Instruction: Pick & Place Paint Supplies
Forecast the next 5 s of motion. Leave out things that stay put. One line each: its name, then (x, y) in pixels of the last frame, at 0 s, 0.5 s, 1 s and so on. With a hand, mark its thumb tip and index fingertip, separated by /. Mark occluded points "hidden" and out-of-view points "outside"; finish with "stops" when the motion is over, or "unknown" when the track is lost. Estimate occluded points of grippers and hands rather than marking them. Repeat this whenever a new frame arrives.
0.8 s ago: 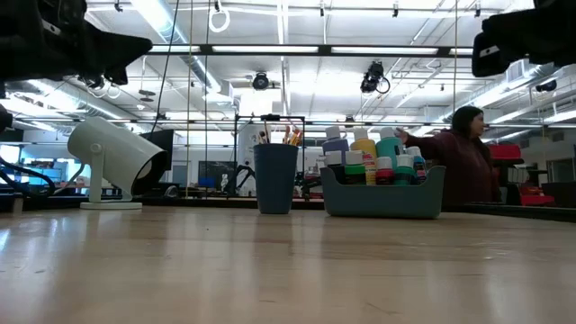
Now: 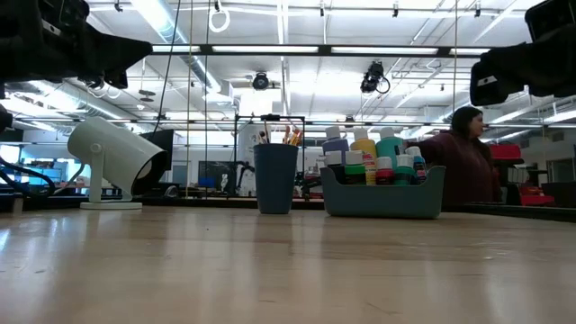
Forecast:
bystander's hand: (403, 141)/(400, 144) (404, 133)/(400, 136) (407, 126)/(402, 129) (426, 118)/(420, 118) (437, 124)/(433, 124) (434, 141)/(429, 143) (429, 151)/(424, 154) outside outside outside outside

